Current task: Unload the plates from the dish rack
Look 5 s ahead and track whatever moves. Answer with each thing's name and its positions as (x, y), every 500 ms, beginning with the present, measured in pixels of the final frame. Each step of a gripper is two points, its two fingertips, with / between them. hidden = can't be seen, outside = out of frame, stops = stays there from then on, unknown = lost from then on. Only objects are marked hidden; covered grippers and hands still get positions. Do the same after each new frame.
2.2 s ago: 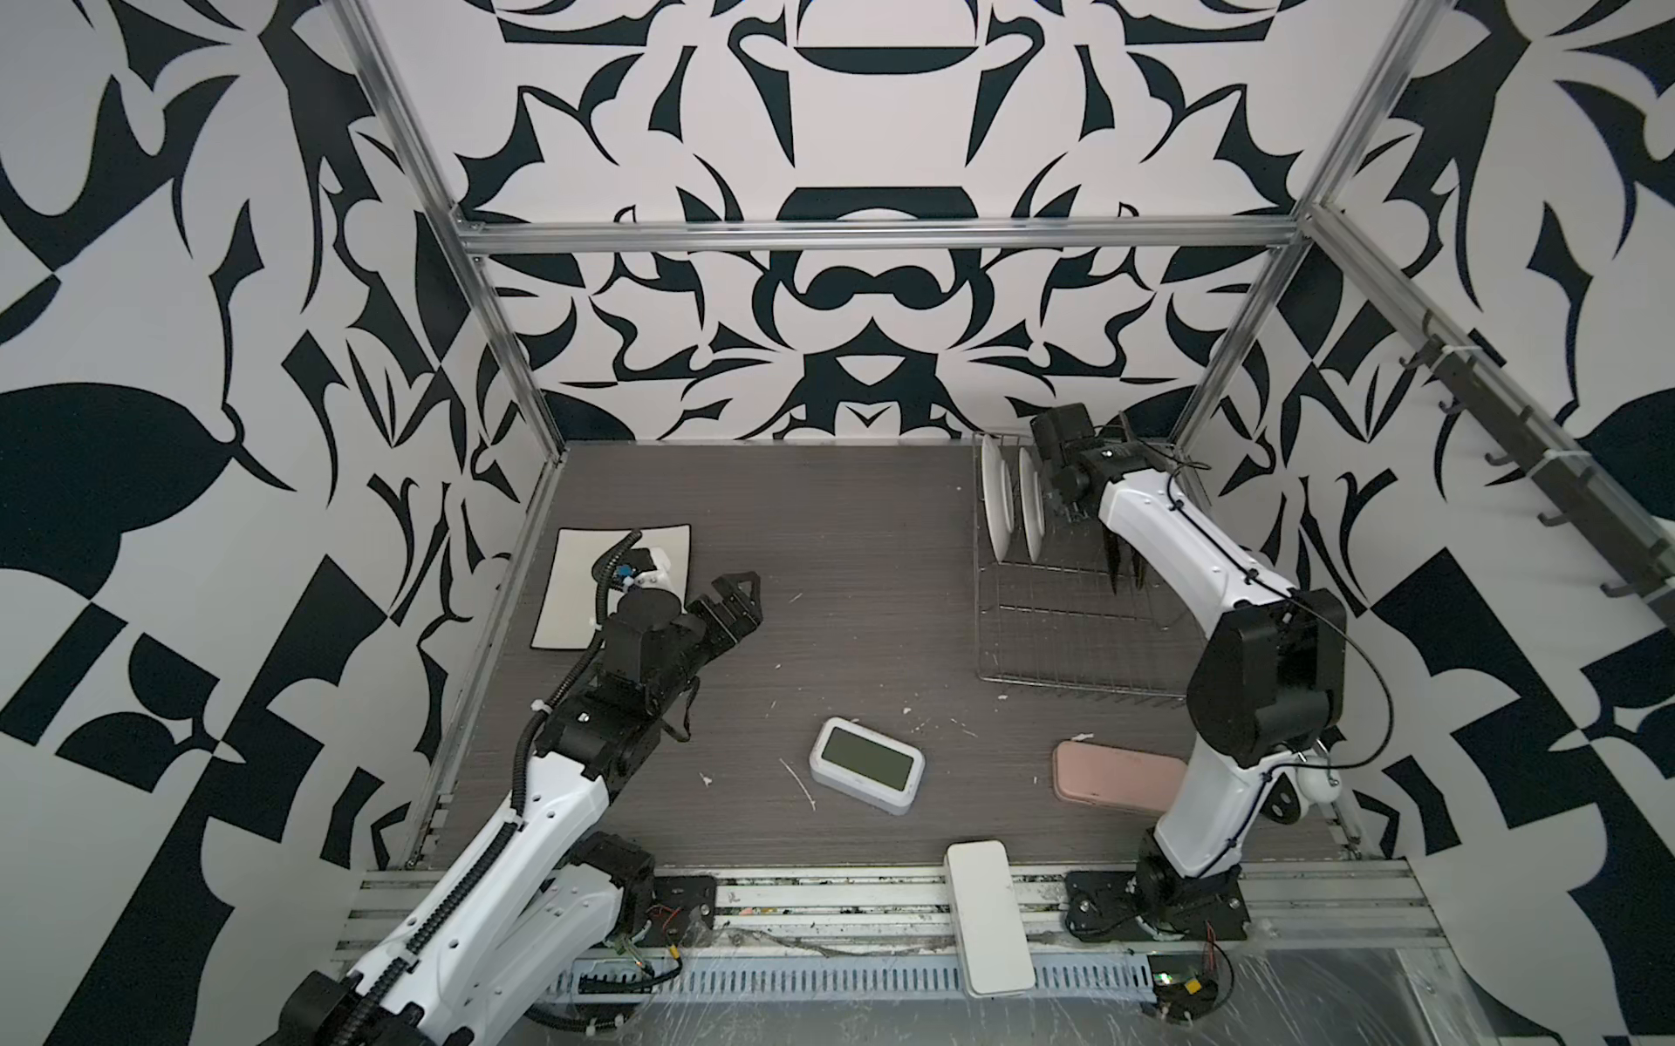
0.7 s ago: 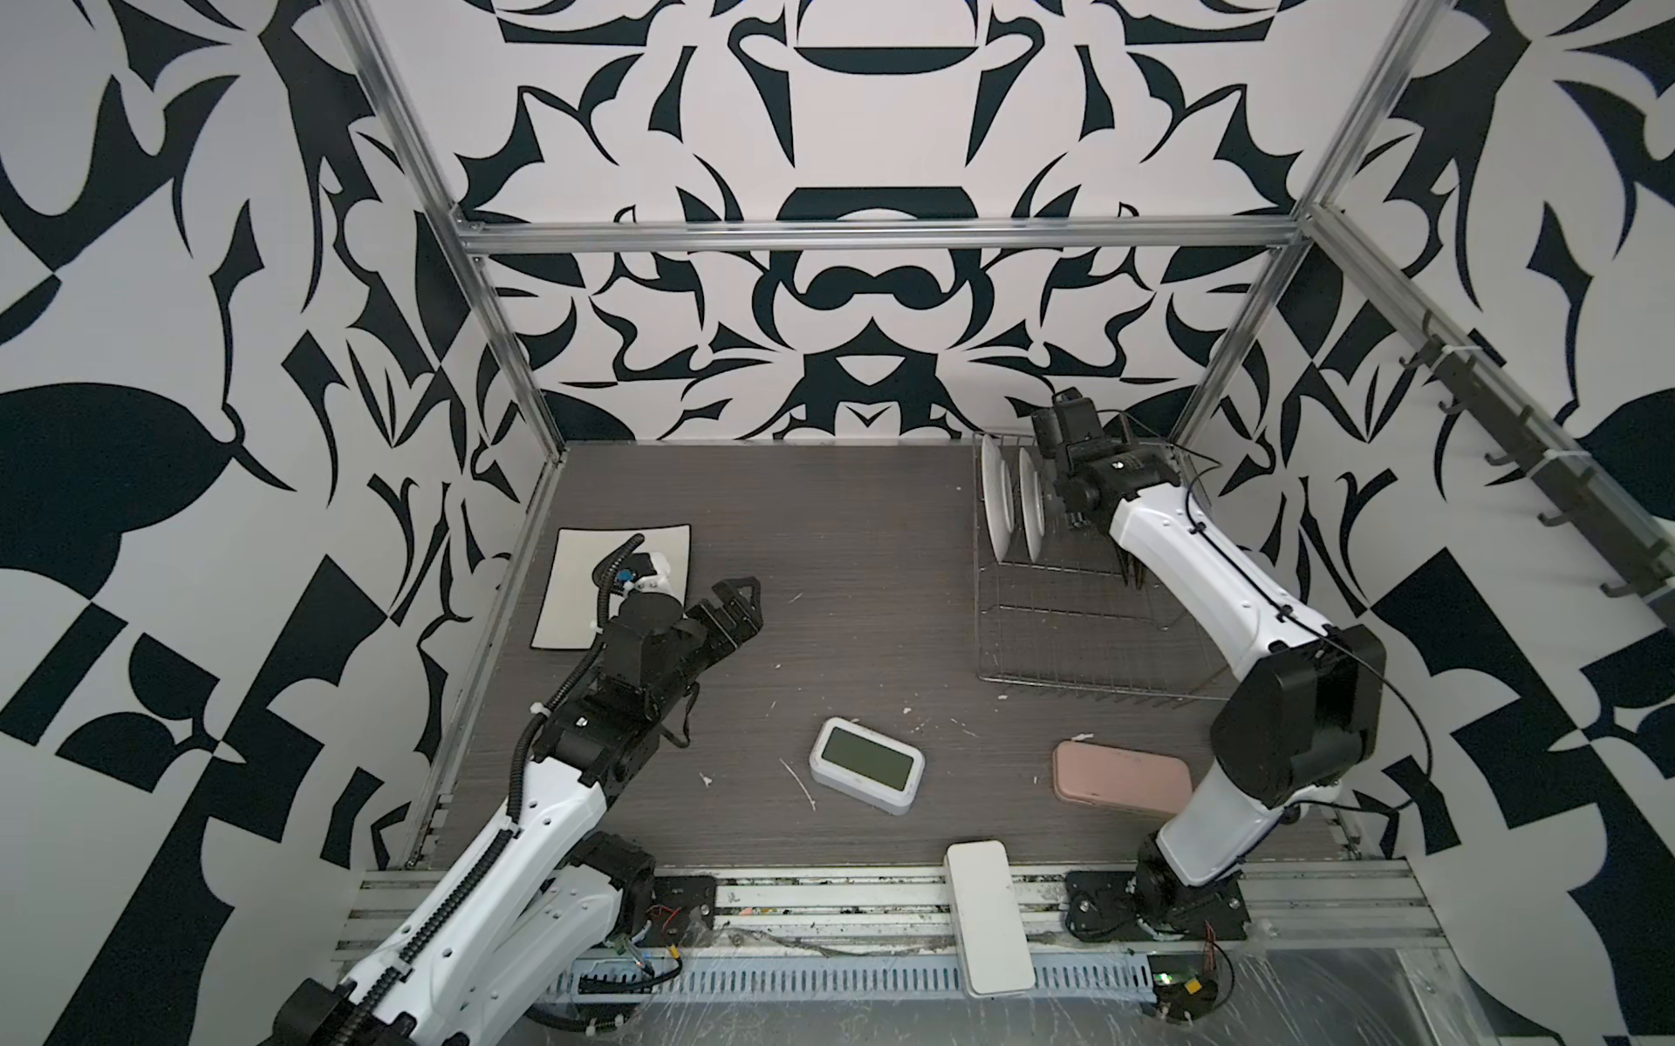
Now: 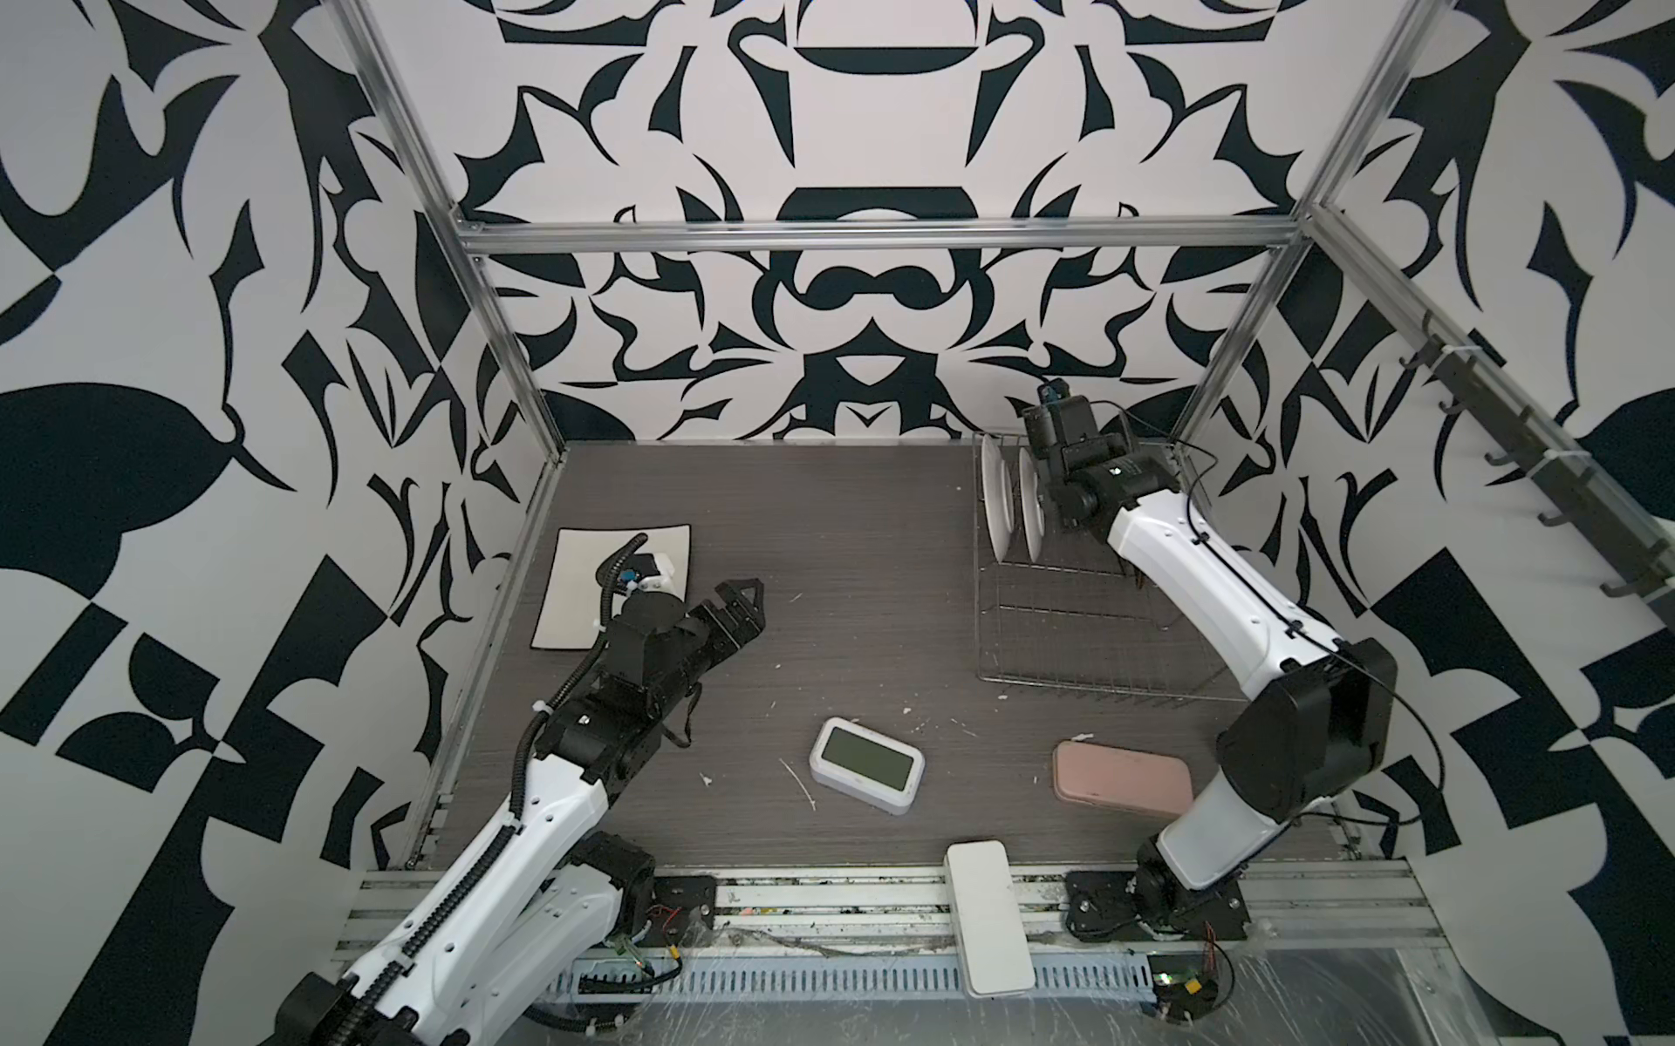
square floral plate: (1094, 481) (1078, 468) (1035, 463) (992, 459) (942, 463) (880, 508) (880, 551) (869, 547) (861, 518) (843, 502) (837, 502)
robot's left gripper: (711, 619)/(761, 585) (713, 620)/(763, 586) (717, 621)/(768, 588) (721, 622)/(772, 590) (724, 615)/(776, 583) (740, 621)/(788, 588) (720, 583)/(760, 541) (738, 576)/(771, 532) (741, 564)/(773, 523) (749, 550)/(774, 514) (762, 532)/(777, 506)
robot's right gripper: (1095, 461)/(1103, 458) (1097, 445)/(1106, 441) (1067, 422)/(1077, 418) (1040, 404)/(1051, 400) (957, 428)/(968, 424) (899, 474)/(908, 472) (918, 523)/(926, 524) (924, 530)/(930, 533) (931, 509)/(935, 514) (914, 502)/(915, 507) (912, 508)/(912, 513)

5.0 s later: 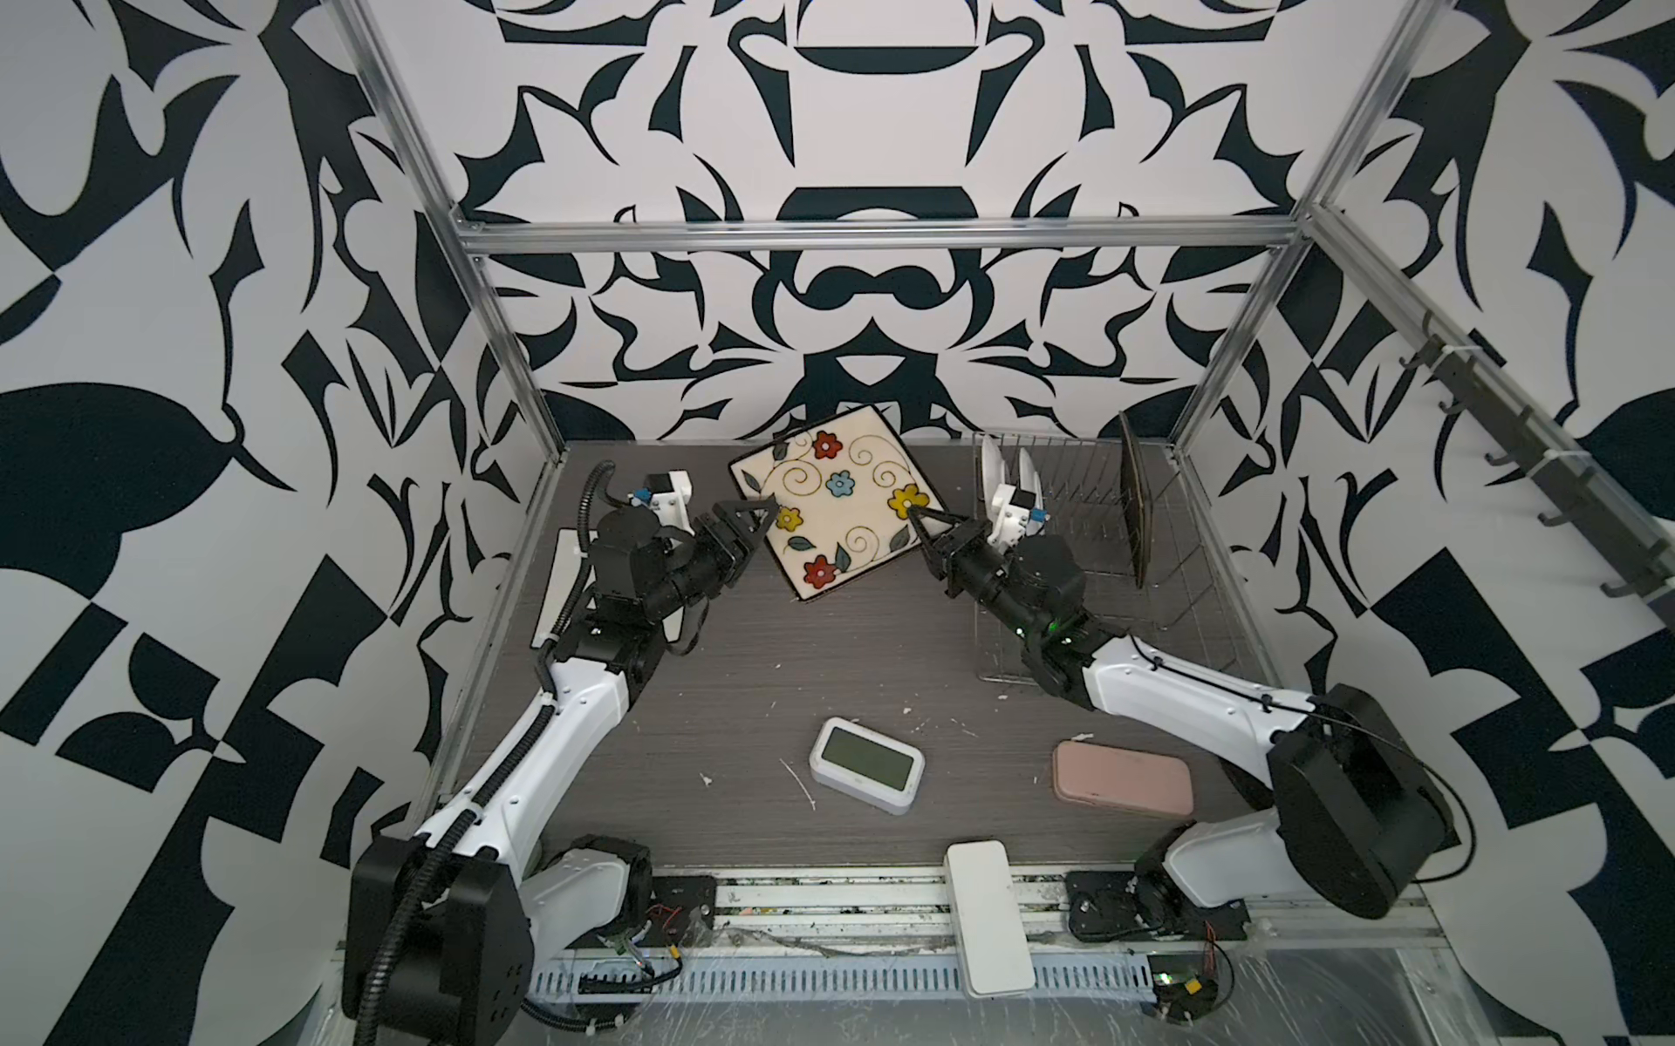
square floral plate: (837, 502) (832, 502) (832, 502) (830, 507) (822, 510) (745, 519) (671, 547) (609, 578) (592, 581) stops
robot's left gripper: (762, 532)/(777, 506) (788, 527)/(798, 511) (783, 521)/(793, 504) (784, 518)/(789, 508) (777, 516)/(780, 510) (713, 528)/(715, 521) (643, 570)/(644, 562) (585, 608)/(585, 600) (568, 612)/(567, 604) stops
robot's right gripper: (912, 508)/(912, 513) (906, 509)/(906, 515) (906, 509)/(906, 514) (904, 514)/(904, 519) (898, 519)/(898, 525) (898, 506)/(897, 531) (904, 492)/(902, 517) (880, 512)/(886, 539) (844, 521)/(852, 548) (824, 529)/(835, 557) (811, 539)/(823, 566)

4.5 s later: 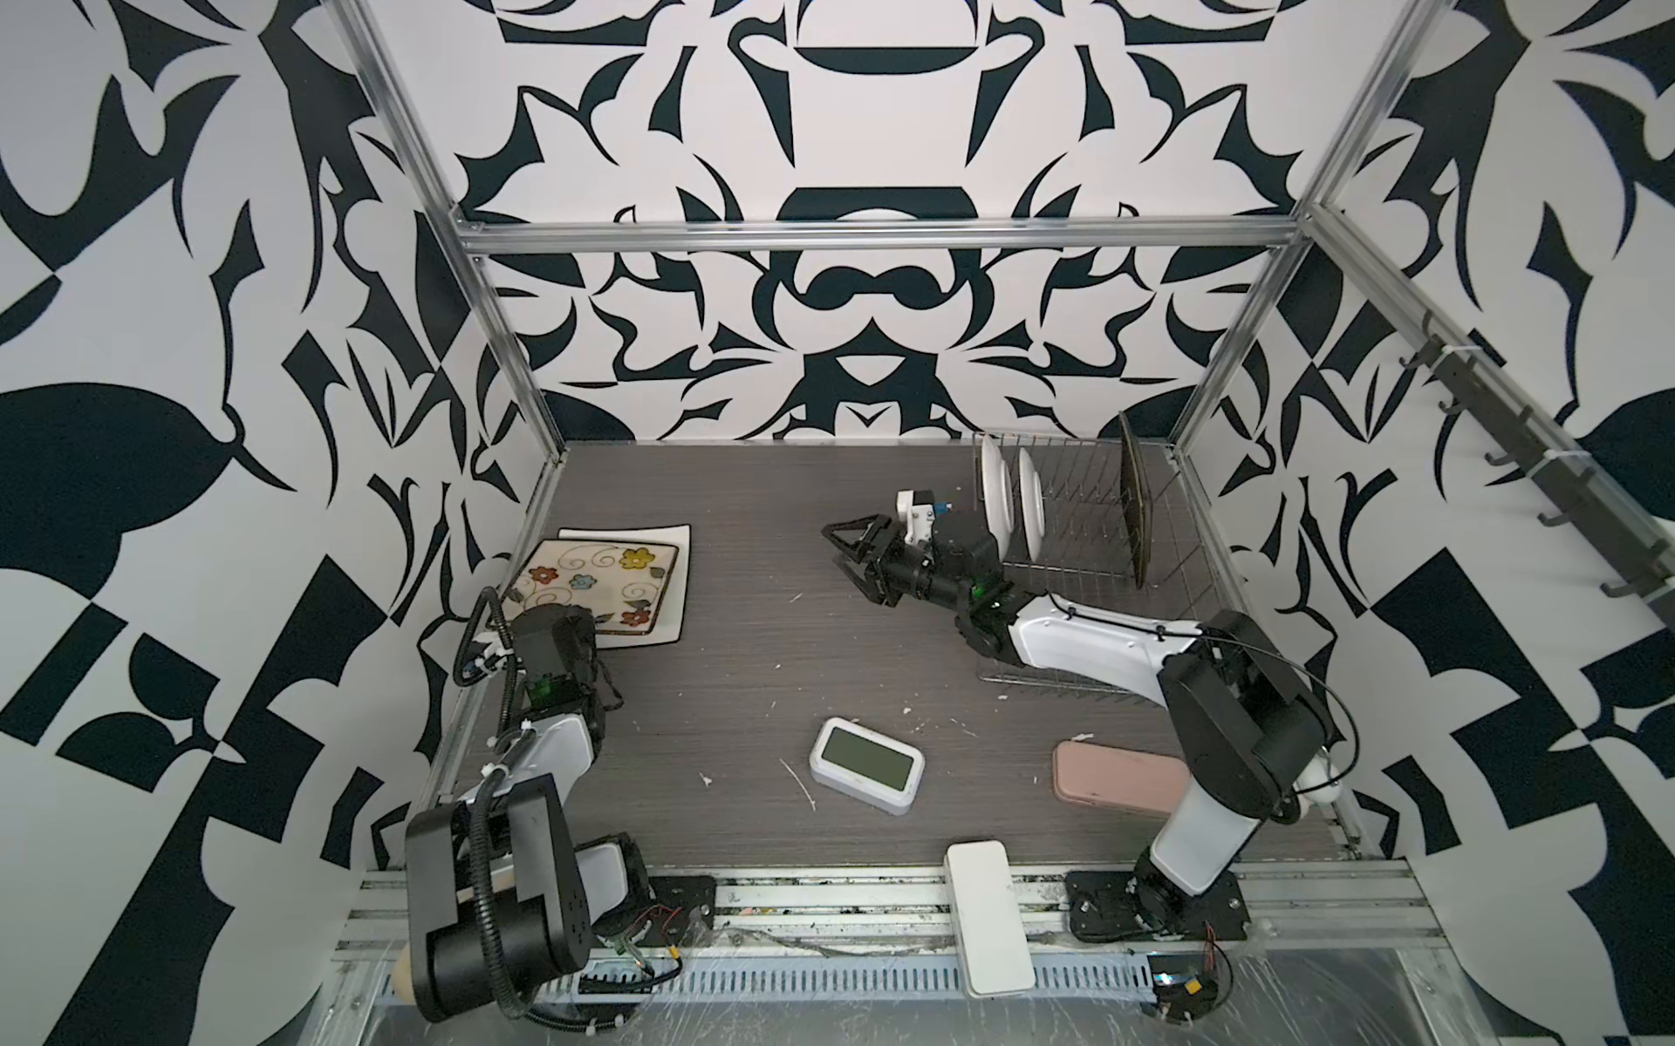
robot's left gripper: (566, 615)/(565, 607) (568, 612)/(567, 604) (574, 614)/(574, 606) (574, 614)/(573, 606) (575, 615)/(573, 607) (576, 619)/(575, 611) (575, 622)/(572, 599) (581, 628)/(575, 593) (593, 638)/(588, 598) (596, 632)/(589, 581) (603, 634)/(595, 578)

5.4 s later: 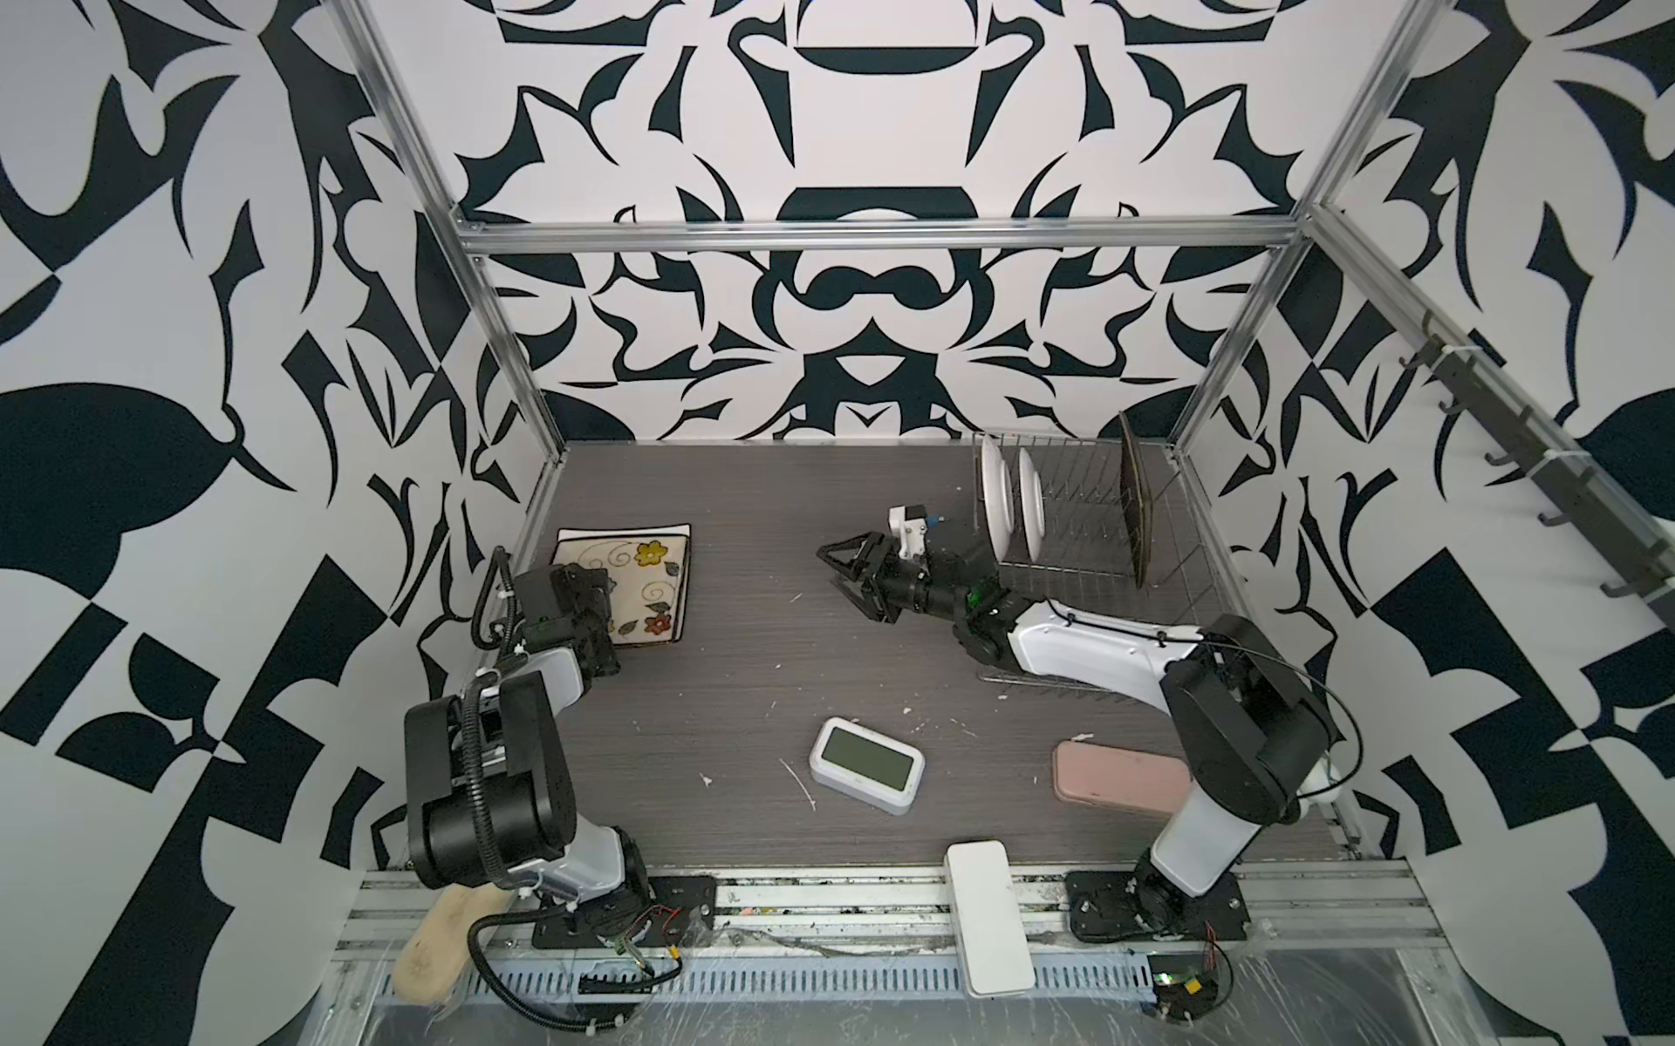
robot's right gripper: (819, 553)/(832, 579) (819, 554)/(832, 581) (820, 550)/(833, 577) (823, 548)/(835, 574) (826, 553)/(839, 579) (834, 551)/(847, 577) (862, 557)/(881, 580) (886, 561)/(912, 581) (874, 558)/(900, 579) stops

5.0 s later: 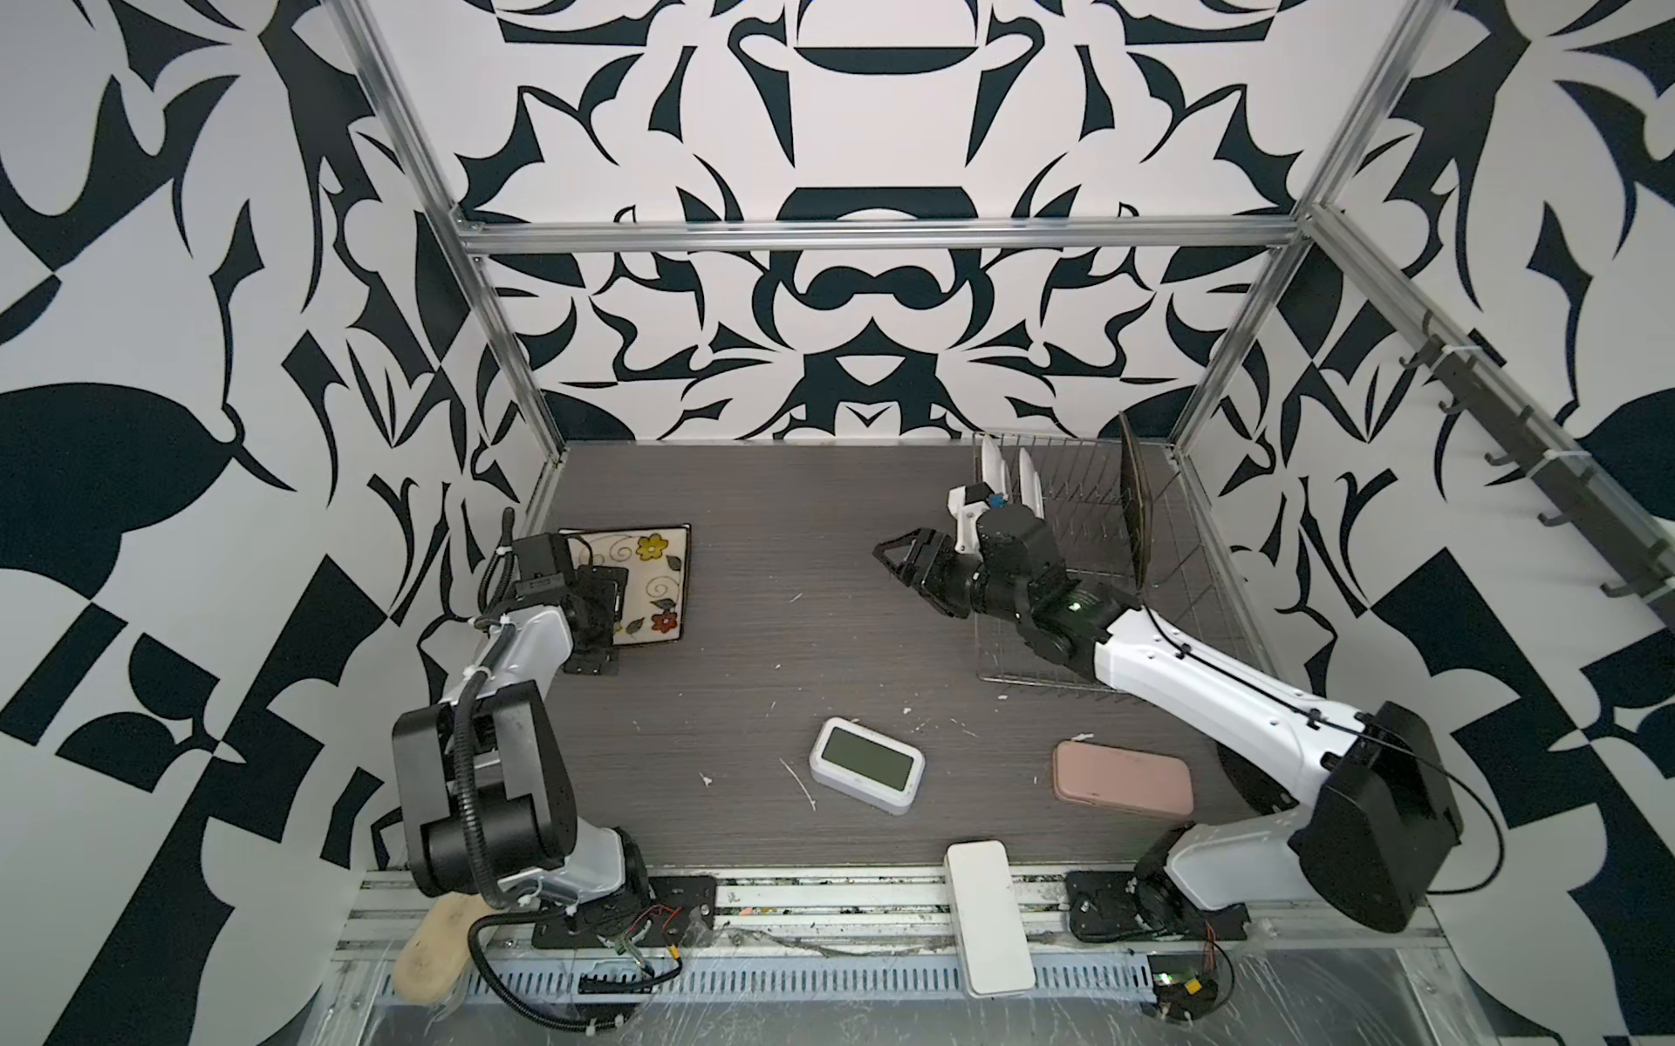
robot's left gripper: (615, 652)/(623, 586) (618, 637)/(639, 572) (665, 599)/(715, 568) (696, 586)/(752, 574) (704, 587)/(760, 576) stops
robot's right gripper: (876, 551)/(901, 571) (908, 558)/(943, 571) (975, 551)/(1024, 550) (1075, 525)/(1129, 519) (1114, 511)/(1167, 506) (1118, 517)/(1164, 513) (1119, 505)/(1154, 501) (1127, 498)/(1153, 494) stops

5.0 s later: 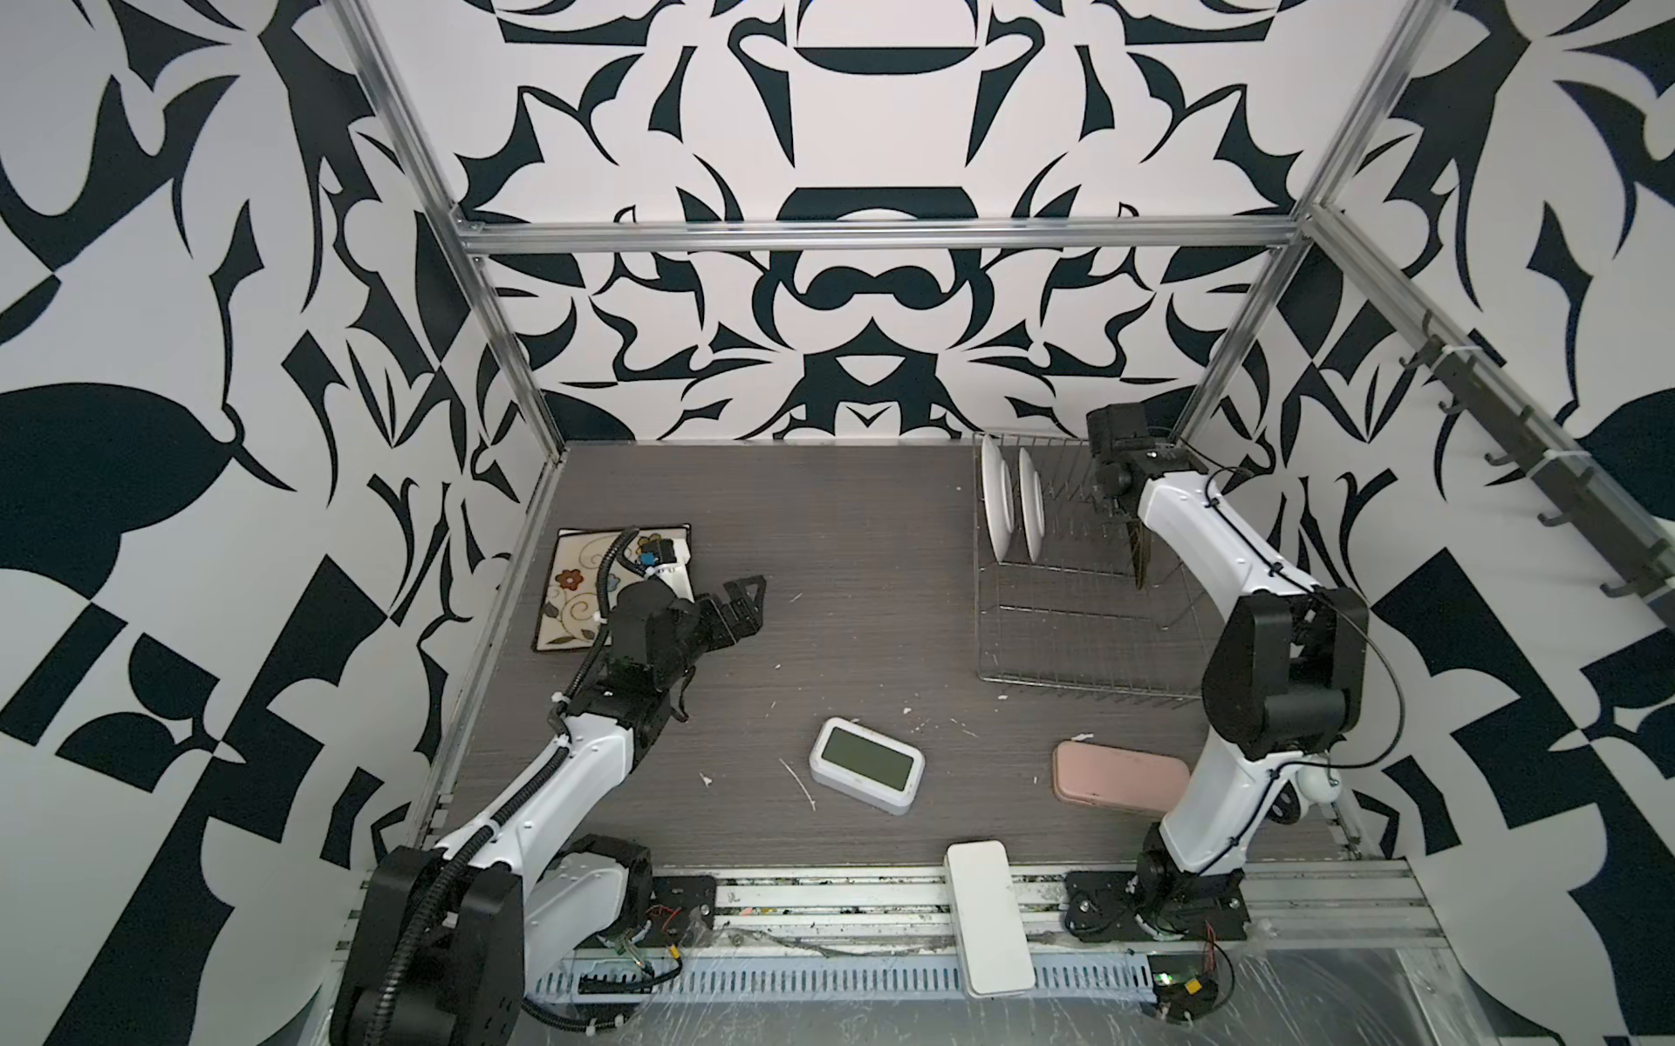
square dark plate: (1133, 502) (1133, 502) (1133, 502) (1133, 502) (1136, 499) (1144, 486) (1149, 479) (1158, 463) (1109, 427) (1049, 423) (982, 450)
robot's right gripper: (1136, 501)/(1153, 498) (1140, 500)/(1153, 497) (1140, 499)/(1150, 497) (1140, 499)/(1150, 497) (1141, 496)/(1151, 494) (1154, 480)/(1165, 477) (1161, 476)/(1172, 473) (1180, 464)/(1192, 462) (1147, 435)/(1160, 432) (1080, 432)/(1093, 429) (1022, 458)/(1033, 456)

